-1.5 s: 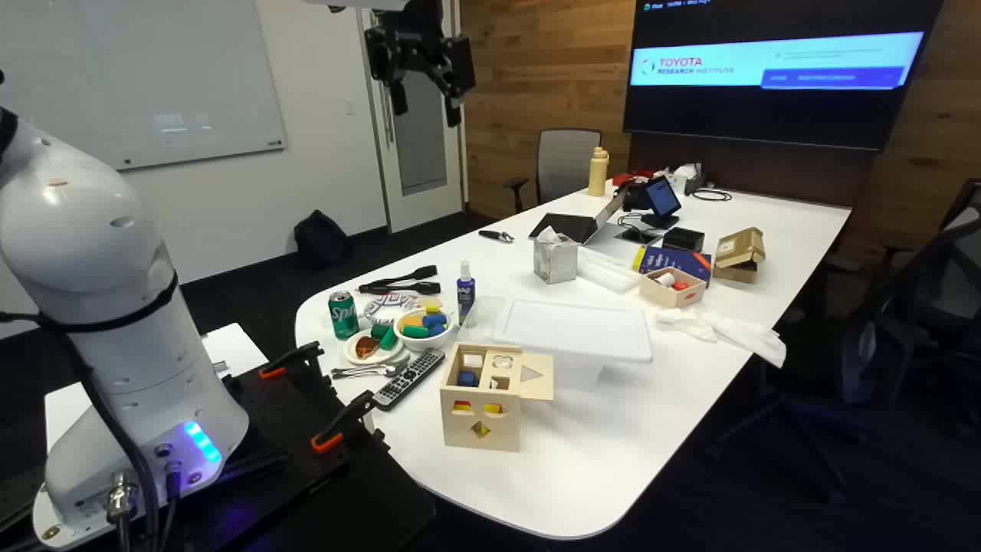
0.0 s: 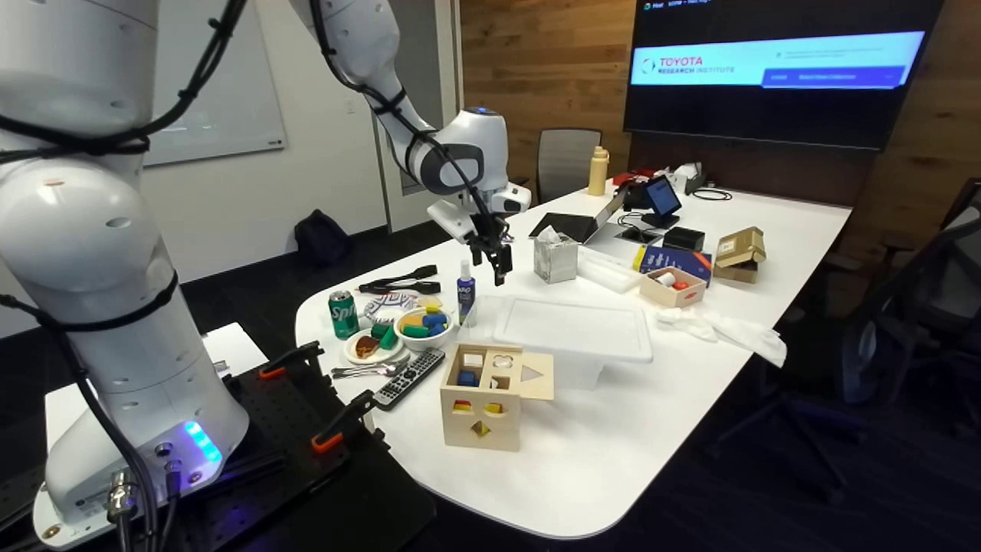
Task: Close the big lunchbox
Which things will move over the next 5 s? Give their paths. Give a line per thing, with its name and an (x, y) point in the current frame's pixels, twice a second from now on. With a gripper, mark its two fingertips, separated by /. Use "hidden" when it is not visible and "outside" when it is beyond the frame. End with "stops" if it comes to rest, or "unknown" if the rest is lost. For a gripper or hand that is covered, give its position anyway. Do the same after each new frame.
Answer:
translucent white lunchbox lid: (572, 328) (572, 328) (572, 328) (570, 328) (561, 328) (551, 327) (541, 326) (527, 323) stops
big clear plastic lunchbox: (540, 343) (540, 343) (540, 343) (540, 343) (538, 343) (536, 343) (534, 343) (526, 343) stops
gripper: (499, 284)/(478, 266) (515, 303)/(499, 283) (520, 316)/(504, 295) (513, 321)/(497, 300) (498, 322)/(481, 299) (492, 325)/(475, 302) (483, 324)/(465, 300) (469, 320)/(450, 296) (461, 319)/(442, 294) (464, 316)/(445, 292) (483, 307)/(463, 285)

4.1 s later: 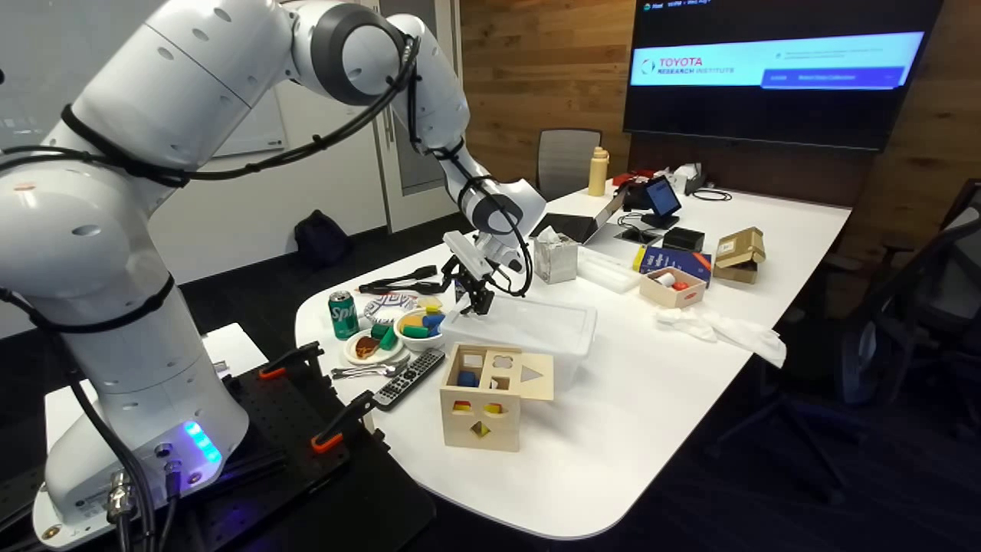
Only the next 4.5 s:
gripper: (462, 319)/(442, 294) (470, 313)/(450, 289) (485, 307)/(464, 285) (462, 315)/(442, 290) (456, 317)/(436, 291) (472, 306)/(451, 282) (490, 301)/(466, 283) (490, 324)/(467, 309) (500, 333)/(478, 316) (502, 327)/(478, 309)

